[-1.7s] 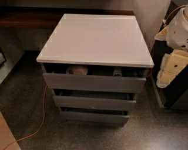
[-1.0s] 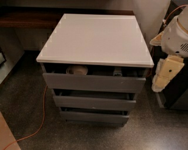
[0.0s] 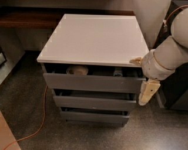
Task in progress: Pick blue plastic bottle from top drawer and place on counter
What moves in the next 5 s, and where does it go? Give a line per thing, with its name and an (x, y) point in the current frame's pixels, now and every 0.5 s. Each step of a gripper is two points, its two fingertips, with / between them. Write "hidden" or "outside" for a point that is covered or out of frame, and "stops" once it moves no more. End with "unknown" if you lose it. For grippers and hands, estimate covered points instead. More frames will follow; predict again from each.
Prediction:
grey drawer: (95, 77) (95, 77) (95, 77) (95, 77) (95, 77) (95, 77) (95, 77) (95, 78) (94, 79) (94, 81) (94, 81)
clear plastic bottle with blue label: (118, 69) (118, 69) (118, 69) (118, 69) (118, 69) (118, 69) (118, 69) (118, 70) (118, 71) (118, 73) (118, 74)
white paper bowl: (77, 71) (77, 71) (77, 71) (77, 71) (77, 71) (77, 71) (77, 71) (77, 71) (76, 73) (76, 75) (76, 76)
robot gripper: (130, 62)/(142, 104) (124, 67)/(136, 107) (122, 70)/(134, 109) (120, 72)/(132, 110) (117, 73)/(127, 107) (114, 73)/(123, 105) (114, 74)/(120, 101) (114, 76)/(117, 97) (114, 78)/(116, 94) (113, 81)/(115, 91) (113, 82)/(114, 90)

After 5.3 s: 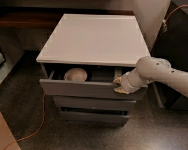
clear plastic bottle with blue label: (118, 74) (118, 75) (118, 76) (118, 77) stops
white paper bowl: (76, 76) (75, 76) (75, 78) (75, 79) stops
robot gripper: (113, 82)/(114, 90) (113, 83)/(114, 91) (113, 85)/(114, 92) (113, 86)/(114, 94) (113, 87)/(114, 100) (111, 85)/(113, 109) (108, 81)/(110, 119) (108, 84)/(108, 102) (109, 87)/(109, 88) (108, 85)/(109, 86) (108, 83)/(108, 85)

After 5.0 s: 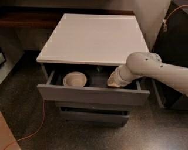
grey drawer: (94, 85) (94, 86) (93, 88) (93, 89) (93, 92) (92, 96) (92, 97) (92, 99) (92, 101) stops
clear plastic bottle with blue label: (119, 78) (119, 79) (119, 82) (119, 84) (120, 88) (121, 94) (121, 96) (121, 98) (121, 100) (121, 102) (121, 102)
white paper bowl: (75, 80) (75, 81) (74, 84) (74, 86) (73, 90) (72, 95) (71, 98) (70, 100) (70, 102) (70, 104) (69, 104)
green soda can: (100, 65) (100, 66) (100, 67) (100, 69) (100, 72) (100, 76) (100, 77) (100, 79) (100, 81) stops
robot gripper: (108, 83)/(108, 85) (106, 86)/(106, 87) (106, 88)/(107, 89) (105, 92)/(106, 94) (105, 97)/(105, 98) (105, 103)/(106, 104) (105, 106)/(106, 108) (106, 109)/(106, 111) (106, 112)/(107, 113) (106, 114)/(107, 116) (107, 115)/(107, 117)

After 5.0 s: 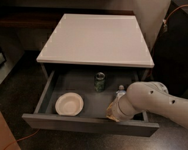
clear plastic bottle with blue label: (121, 102) (121, 102) (121, 102) (121, 102) (121, 102) (121, 102) (121, 102) (121, 102) (121, 101) (120, 99) (119, 96)
robot gripper: (107, 115)/(107, 117) (108, 109)/(109, 111) (111, 100)/(112, 102) (113, 99)/(114, 101) (115, 99)/(117, 100) (109, 96)/(125, 108) (103, 92)/(136, 112) (103, 94)/(135, 113) (105, 97)/(131, 112) (109, 102)/(125, 110) (109, 100)/(121, 108)

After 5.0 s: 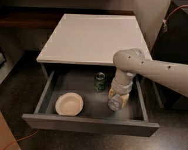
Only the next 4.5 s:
clear plastic bottle with blue label: (119, 96) (114, 96) (110, 97) (111, 88) (112, 80) (109, 68) (108, 56) (107, 52) (105, 49) (105, 46)
robot gripper: (109, 100)/(121, 108) (103, 97)/(113, 107) (98, 96)/(107, 107) (98, 88)/(106, 99) (98, 80)/(105, 91) (96, 69)/(103, 79) (95, 57)/(102, 67) (95, 53)/(101, 62) (94, 49)/(100, 58) (94, 46)/(100, 54)

